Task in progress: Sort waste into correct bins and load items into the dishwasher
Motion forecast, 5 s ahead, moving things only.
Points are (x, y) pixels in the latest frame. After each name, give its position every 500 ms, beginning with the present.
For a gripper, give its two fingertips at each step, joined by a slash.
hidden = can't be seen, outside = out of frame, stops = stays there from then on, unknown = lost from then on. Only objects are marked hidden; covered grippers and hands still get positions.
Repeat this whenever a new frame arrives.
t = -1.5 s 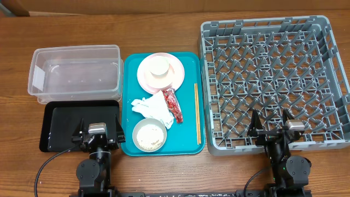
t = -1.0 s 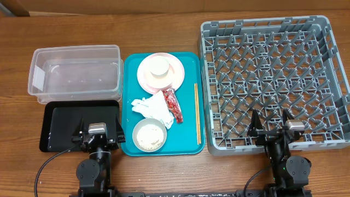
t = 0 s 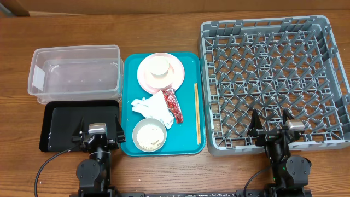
robot's left gripper: (85, 118)/(115, 115) (85, 118)/(115, 115) (85, 118)/(115, 115) (85, 118)/(115, 115) (95, 114)/(125, 117) (107, 111)/(135, 117) (103, 118)/(132, 122) (121, 101)/(136, 99) (130, 112)/(130, 112) (152, 128)/(158, 128) (167, 134)/(173, 134)

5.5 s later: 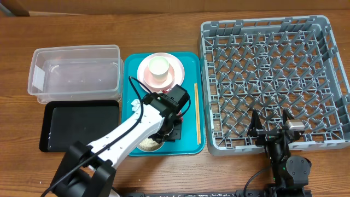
grey bowl: (149, 135) (149, 135) (149, 135) (149, 135) (149, 135) (149, 136) (146, 135) (135, 120) (107, 114) (84, 113) (91, 115)
white rice: (149, 137) (149, 137) (149, 137) (149, 137) (149, 137) (149, 138) (147, 138) (136, 123) (108, 118) (86, 116) (88, 121)
robot's left gripper: (166, 139)/(170, 139) (164, 138)/(169, 138) (164, 135)/(168, 135) (164, 136)/(168, 136) (165, 136)/(167, 136) (164, 137)/(164, 137) (163, 137)/(163, 137) (155, 120)/(155, 120) (121, 111)/(121, 111) (100, 105)/(100, 105) (96, 107)/(96, 107)

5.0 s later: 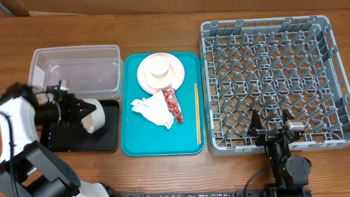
grey bowl: (91, 115) (78, 109) (71, 106) (68, 103) (67, 103) (70, 104) (74, 106) (83, 105) (97, 106) (123, 119) (139, 134)
white rice: (88, 121) (78, 129) (75, 132) stops
robot's left gripper: (96, 107)/(96, 107) (76, 105)/(76, 105) (68, 104)/(68, 104) (65, 101)/(65, 101) (65, 101)/(65, 101) (65, 101)/(65, 101) (66, 102)/(66, 102) (72, 101)/(72, 101) (102, 95)/(102, 95) (143, 117)/(143, 117) (160, 138)/(160, 137)

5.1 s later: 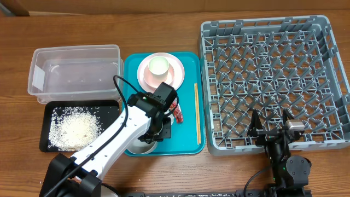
robot's left gripper: (158, 138)/(158, 138) (153, 139)/(153, 139) (153, 139)/(153, 139) (152, 133)/(159, 133) (171, 100)/(180, 98) (159, 110)/(170, 107) (149, 111)/(162, 106) (150, 113)/(164, 107) (150, 114)/(163, 108) (151, 113)/(163, 108) (157, 112)/(157, 112)

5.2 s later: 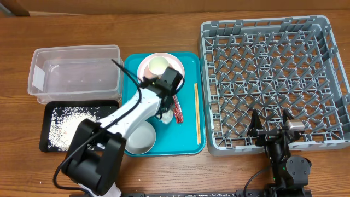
crumpled white napkin: (155, 107) (125, 76) (96, 78) (89, 82) stops
robot's left gripper: (158, 107)/(158, 107) (123, 69)/(123, 69) (92, 75)/(93, 75) (86, 79)/(87, 78) (76, 85)/(93, 73) (104, 72)/(122, 61) (148, 87)/(164, 80) (171, 102)/(192, 100) (174, 113)/(192, 112) (171, 110)/(188, 110) (170, 108)/(187, 108)

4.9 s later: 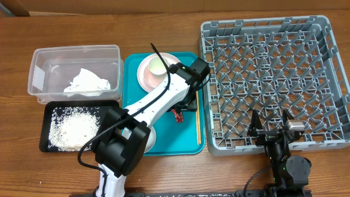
red wrapper: (172, 105) (172, 105) (172, 105) (172, 105) hidden hidden (91, 77) (91, 79) hidden hidden (90, 80)
robot's left gripper: (170, 109)/(187, 108) (169, 111)/(186, 111) (172, 114)/(180, 114) (177, 112)/(178, 112) (144, 76)/(144, 76) (97, 76)/(97, 76) (95, 84)/(96, 83) (88, 90)/(103, 80) (88, 83)/(105, 70) (125, 95)/(138, 90) (144, 96)/(173, 91)

